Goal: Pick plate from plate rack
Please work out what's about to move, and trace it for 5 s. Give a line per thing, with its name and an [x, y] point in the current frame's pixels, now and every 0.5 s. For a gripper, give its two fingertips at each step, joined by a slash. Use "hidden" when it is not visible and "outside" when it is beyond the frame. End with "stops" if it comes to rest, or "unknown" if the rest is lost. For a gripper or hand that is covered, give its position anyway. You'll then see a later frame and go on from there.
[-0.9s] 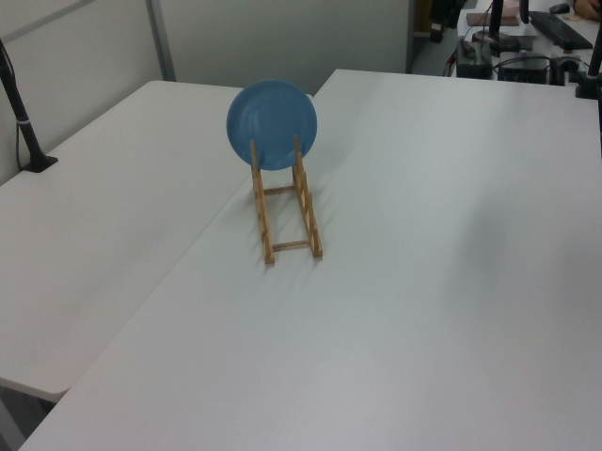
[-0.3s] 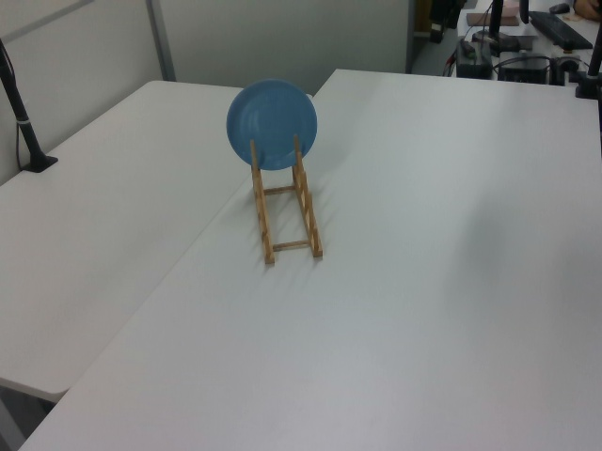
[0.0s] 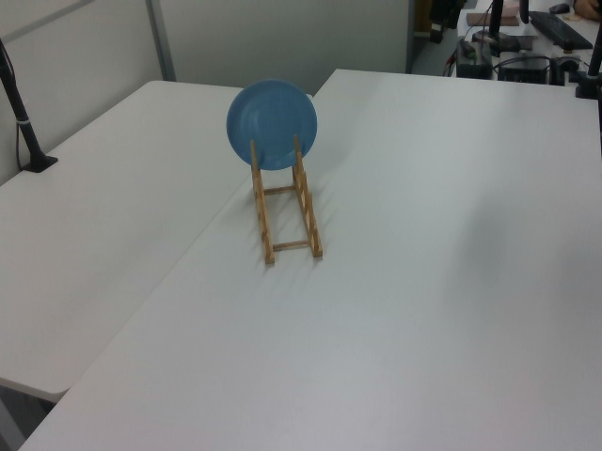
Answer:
blue plate: [272, 125] [272, 125] [272, 125] [272, 125] [272, 125] [272, 125] [272, 125] [270, 126] [263, 113] [269, 86] [326, 96]
robot gripper: [435, 40]/[451, 26] [437, 41]/[452, 26] [438, 44]/[449, 28] [363, 46]/[382, 32] [317, 70]/[333, 56] [292, 79]/[296, 68] [291, 101]/[294, 91] [295, 103]/[296, 97] [295, 96]/[296, 92] [304, 69]/[306, 65] [359, 74]/[357, 68]

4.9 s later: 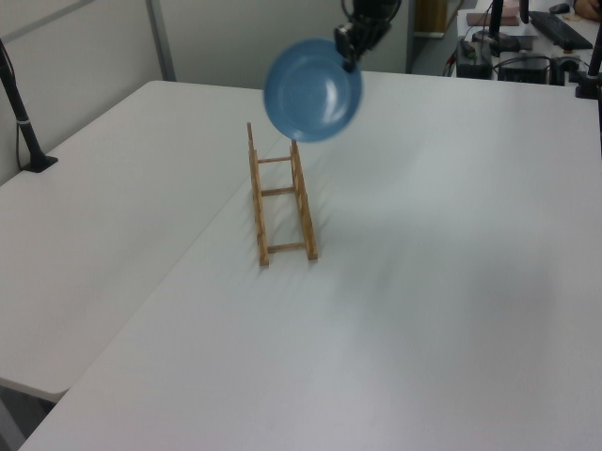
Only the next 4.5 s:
blue plate: [312, 90] [410, 133] [445, 174] [435, 213] [434, 225] [433, 233] stops
robot gripper: [348, 70]/[346, 64] [426, 100]/[424, 93] [447, 143]/[446, 138] [438, 180]/[438, 174] [433, 187]/[438, 178] [427, 159]/[438, 148] [428, 97]/[447, 87] [441, 59]/[463, 49] [446, 46]/[465, 34] [439, 54]/[457, 41]

